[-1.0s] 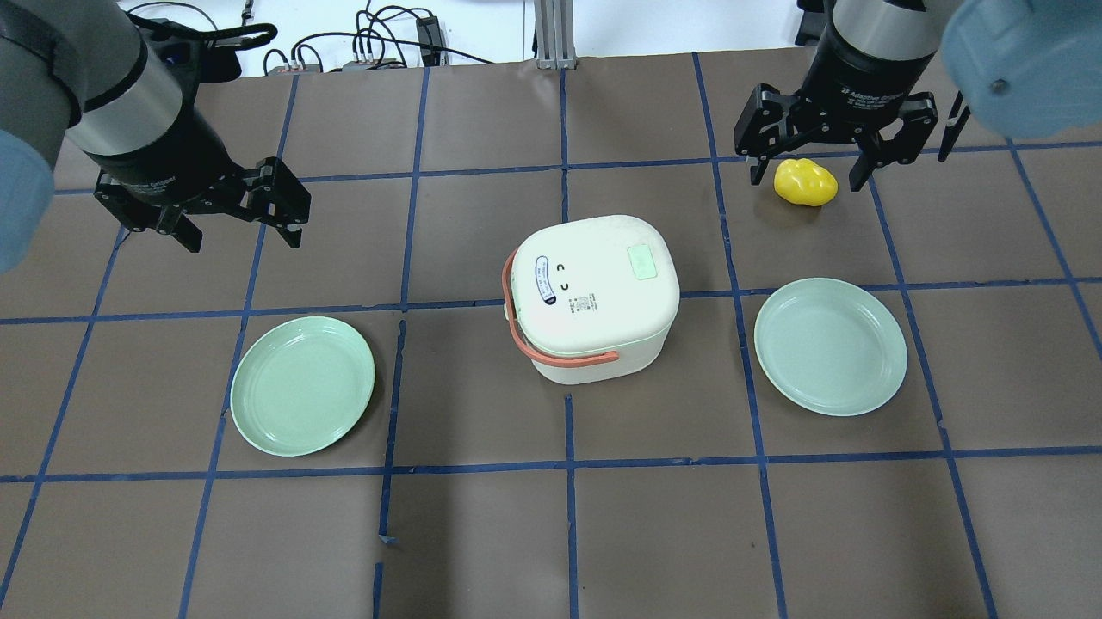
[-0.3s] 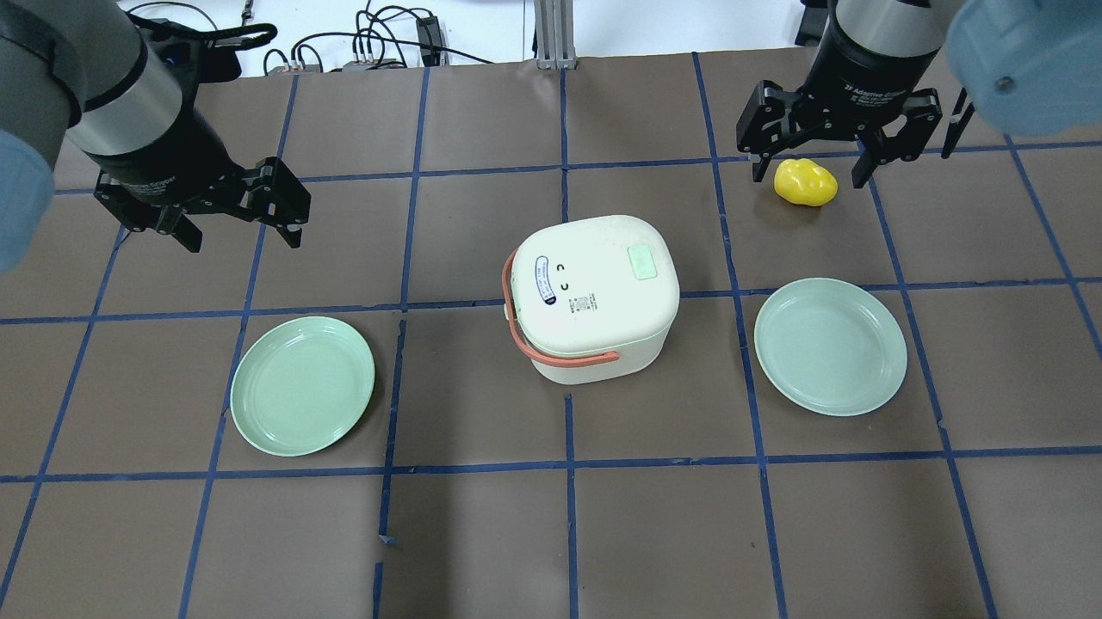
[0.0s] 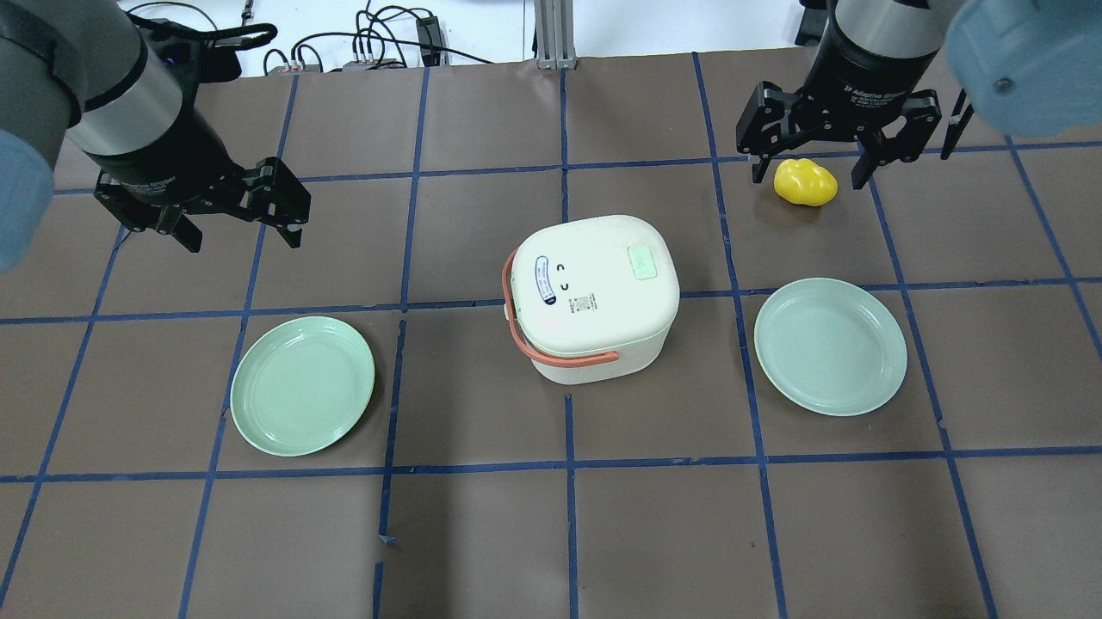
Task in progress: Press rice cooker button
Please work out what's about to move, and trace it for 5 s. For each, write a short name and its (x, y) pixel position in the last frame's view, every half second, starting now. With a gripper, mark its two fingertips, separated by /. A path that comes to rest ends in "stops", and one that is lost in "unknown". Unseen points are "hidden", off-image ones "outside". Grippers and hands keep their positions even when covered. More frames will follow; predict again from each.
robot's right gripper: (760, 176)/(853, 182) (760, 176)/(853, 182) (761, 170)/(839, 175) (709, 171)/(727, 173) (652, 227)/(652, 227) (632, 247)/(632, 247) stops

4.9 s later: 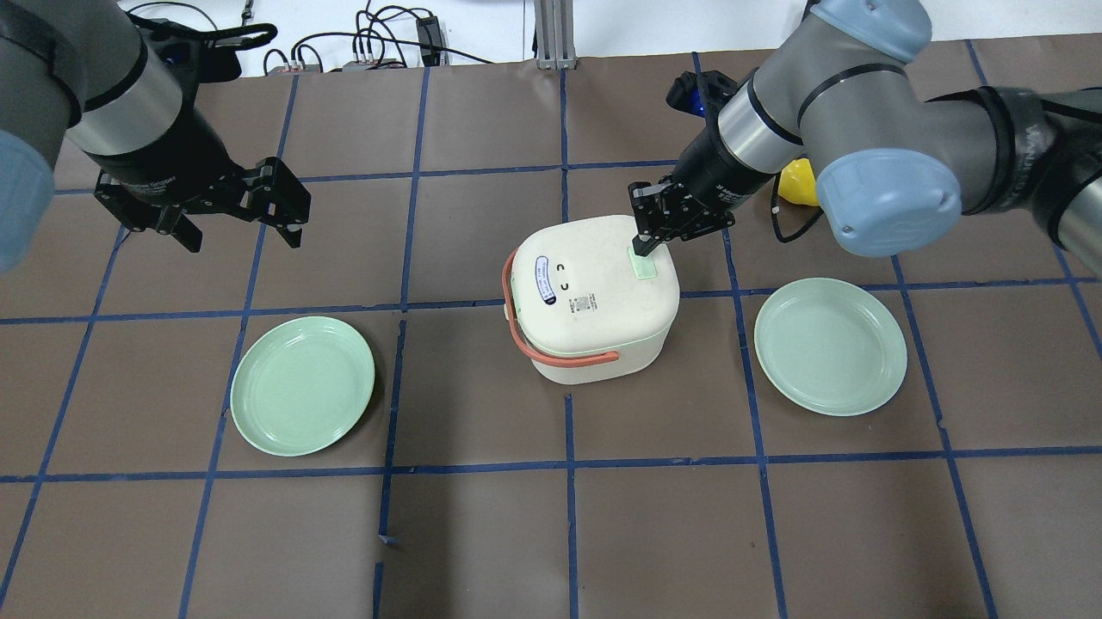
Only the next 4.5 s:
white rice cooker lid: (594, 284) (594, 284) (594, 284) (594, 284) (594, 278) (539, 258) (520, 251) stops
robot's right gripper: (639, 248)/(639, 248) (639, 252)/(639, 252) (637, 255)/(637, 255) (635, 254)/(636, 254) (637, 244)/(641, 244) (653, 202)/(715, 207) (719, 151)/(810, 159) (764, 117)/(859, 129) (776, 168)/(872, 177) (783, 175)/(878, 183)

